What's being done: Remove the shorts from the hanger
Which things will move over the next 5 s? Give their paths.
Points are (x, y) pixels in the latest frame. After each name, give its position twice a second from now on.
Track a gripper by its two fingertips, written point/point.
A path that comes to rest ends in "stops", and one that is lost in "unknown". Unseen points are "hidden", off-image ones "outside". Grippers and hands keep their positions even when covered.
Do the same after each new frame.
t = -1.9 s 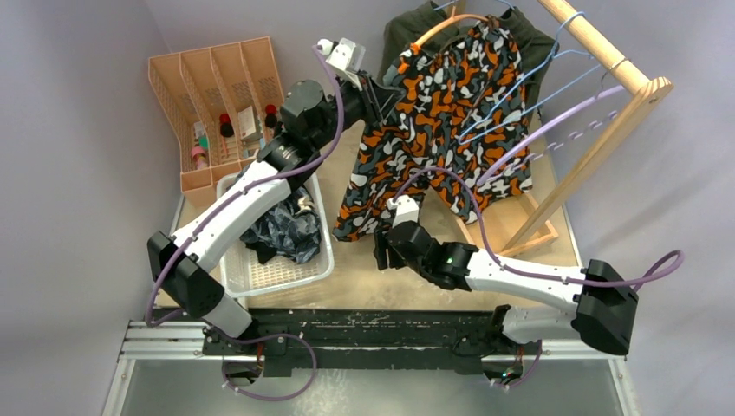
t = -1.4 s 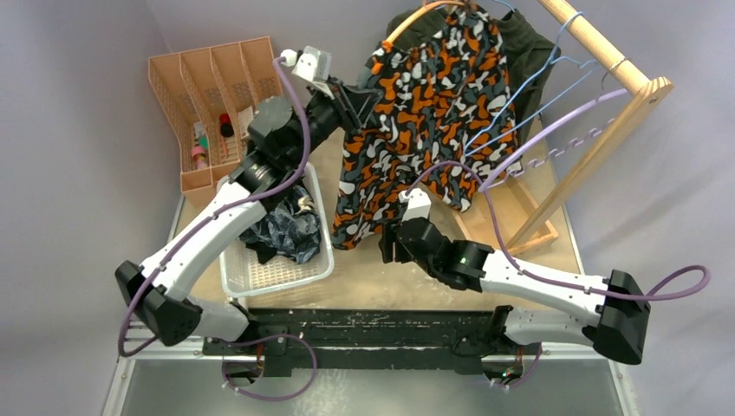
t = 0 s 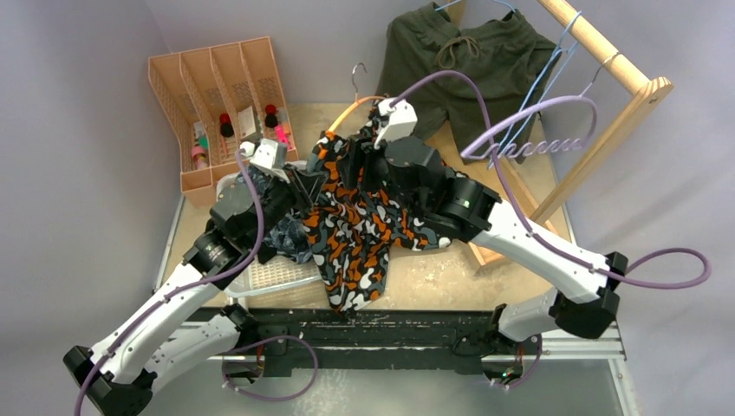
orange camouflage shorts: (370, 211) (371, 222) (373, 224) (373, 222) (372, 221) (370, 221) (369, 223) (369, 222) (370, 222) (371, 219) (372, 195)
orange hanger: (358, 136) (357, 147) (357, 151) (357, 151) (352, 150) (345, 149) (346, 149) (346, 149) (350, 147) (353, 142) (355, 123)
purple hanger: (537, 128) (528, 119) (525, 118) (529, 121) (554, 122) (571, 121) (561, 125) (572, 122) (563, 126) (563, 128) (559, 131)
robot's left gripper: (325, 172)/(327, 172) (326, 185)/(328, 185) (326, 190)/(327, 191) (327, 191)/(328, 191) (318, 194)/(319, 195) (313, 193)/(314, 193) (316, 194)/(317, 194) (317, 190)/(319, 190) (320, 189)/(322, 190) (324, 187)/(325, 187) (327, 189)/(328, 189)
robot's right gripper: (338, 162)/(362, 157) (330, 151)/(354, 150) (332, 140)/(357, 141) (326, 167)/(348, 166) (300, 192)/(323, 185) (296, 182)/(327, 177) (319, 123)/(347, 126) (324, 132)/(348, 135) (336, 121)/(348, 124) (332, 121)/(349, 127) (325, 122)/(326, 122)

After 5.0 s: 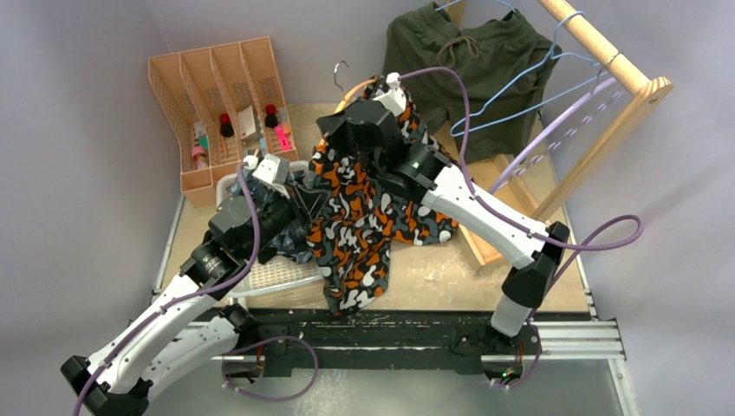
orange camouflage shorts: (372, 193) (384, 188) (385, 188) (386, 188) (389, 185) (393, 179) (394, 178) (396, 178) (397, 178) (392, 184) (380, 191)
orange hanger: (355, 122) (366, 132) (366, 136) (367, 136) (368, 138) (369, 143) (371, 144) (374, 147) (375, 151) (378, 168) (379, 184)
robot's left gripper: (327, 188)/(328, 189) (321, 164)/(336, 169) (339, 171)/(343, 172) (344, 174)/(344, 174) (341, 186)/(341, 186) (337, 216)/(337, 216) (338, 229)/(338, 229) (348, 230)/(348, 230) (341, 237)/(341, 237) (346, 203)/(346, 203) (338, 186)/(338, 186)
robot's right gripper: (325, 120)/(325, 120) (339, 139)/(339, 139) (340, 140)/(341, 140) (342, 141)/(343, 142) (345, 140)/(346, 140) (349, 131)/(349, 131) (351, 133)/(351, 133) (360, 134)/(361, 134) (357, 134)/(357, 135) (359, 148)/(360, 148) (348, 180)/(349, 181)

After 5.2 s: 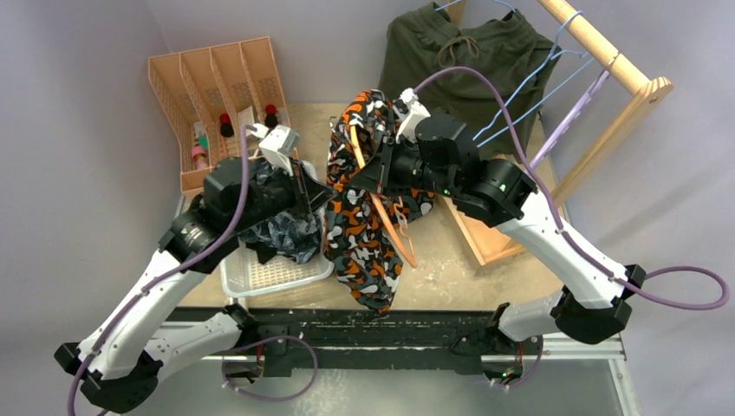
orange camouflage shorts: (374, 193) (374, 206) (372, 211) (371, 212) (370, 213) (370, 212) (372, 212) (372, 212) (374, 214) (378, 225) (378, 225)
orange hanger: (378, 187) (383, 202) (379, 207) (377, 206) (378, 205) (380, 201) (387, 198) (395, 198) (402, 194) (401, 140) (392, 129)
robot's left gripper: (335, 190)/(335, 190) (322, 186)/(341, 185) (335, 169)/(350, 168) (336, 165)/(344, 165) (328, 147)/(328, 147) (345, 155)/(345, 155) (360, 184)/(360, 184) (345, 179)/(345, 179) (345, 191)/(345, 191) (350, 200)/(356, 200) (335, 183)/(351, 184)
robot's right gripper: (353, 179)/(354, 180) (357, 195)/(357, 195) (350, 201)/(350, 201) (344, 200)/(345, 200) (348, 207)/(348, 207) (356, 205)/(356, 205) (362, 183)/(362, 183) (364, 209)/(365, 209) (383, 211)/(383, 211) (368, 143)/(369, 143) (359, 122)/(360, 123)

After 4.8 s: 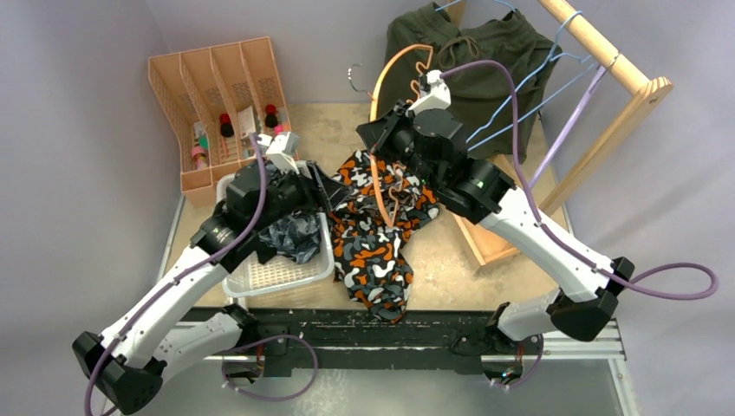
orange hanger: (396, 130) (385, 126) (380, 124) (373, 124) (331, 126) (338, 126) (374, 98) (419, 76) (456, 51) (471, 60) (504, 60)
robot's left gripper: (335, 187)/(351, 188) (333, 189)/(347, 194) (344, 189)/(358, 193) (358, 189)/(359, 190) (329, 183)/(330, 184) (338, 160)/(340, 160) (358, 136)/(359, 137) (395, 109)/(396, 110) (410, 84)/(410, 84) (422, 88)/(422, 88) (432, 88)/(431, 88)
robot's right gripper: (361, 127)/(362, 127) (351, 118)/(352, 118) (347, 112)/(348, 112) (344, 111)/(344, 112) (338, 119)/(353, 124) (348, 134)/(366, 129) (387, 105)/(405, 95) (419, 84)/(437, 78) (412, 74)/(431, 65) (398, 80)/(415, 61) (339, 82)/(357, 60)

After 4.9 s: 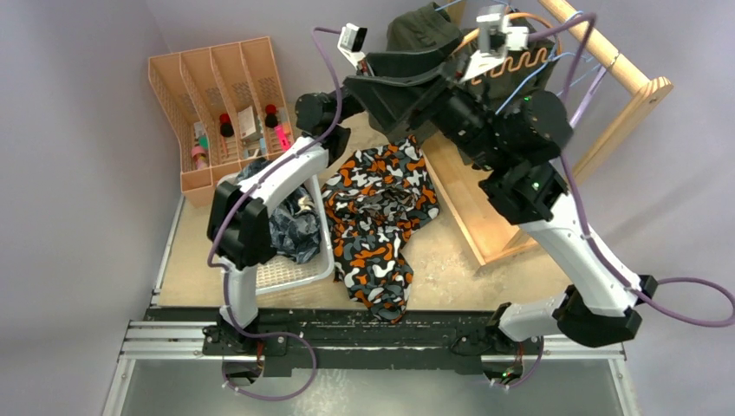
orange camouflage shorts: (377, 222) (377, 222) (377, 222) (377, 222) (377, 222) (377, 222) (377, 222) (376, 221) (371, 209) (367, 196) (361, 182)
orange hanger: (503, 60) (510, 64) (517, 67) (517, 70) (517, 73) (516, 77) stops
robot's left gripper: (430, 88)/(429, 88) (441, 90)/(440, 90) (461, 89)/(460, 89) (461, 106)/(459, 106) (407, 131)/(418, 134) (298, 168)/(321, 163) (261, 181)/(288, 169) (252, 185)/(281, 173) (250, 190)/(278, 177) (247, 192)/(277, 179) (235, 196)/(266, 181)
robot's right gripper: (347, 77)/(365, 56) (345, 84)/(362, 60) (348, 82)/(364, 58) (349, 82)/(365, 59) (356, 95)/(381, 86) (352, 147)/(383, 142) (349, 211)/(382, 200) (359, 238)/(389, 227) (358, 229)/(379, 227) (372, 204)/(372, 204) (367, 159)/(367, 159)

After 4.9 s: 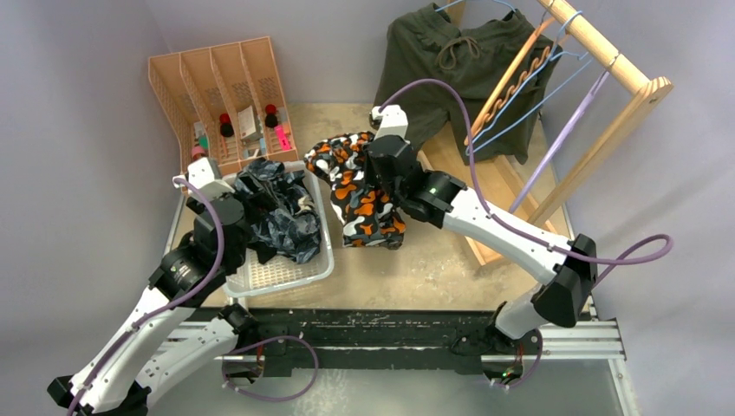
orange camouflage shorts: (363, 187) (355, 168) (305, 138) (283, 185) (274, 224) (274, 237) (274, 236) (274, 236) (274, 236) (271, 231) (272, 229)
robot's left gripper: (237, 196)/(267, 182) (226, 194)/(258, 177) (184, 209)/(211, 182) (168, 217)/(193, 188) (170, 215)/(195, 186) (181, 209)/(208, 183) (190, 206)/(218, 181) stops
robot's right gripper: (367, 159)/(367, 159) (357, 137)/(357, 137) (314, 104)/(314, 104) (262, 152)/(262, 152) (275, 207)/(275, 207) (271, 216)/(271, 216) (271, 228)/(278, 223) (275, 194)/(292, 181) (297, 258)/(318, 235) (295, 247)/(295, 247) (267, 209)/(267, 209)

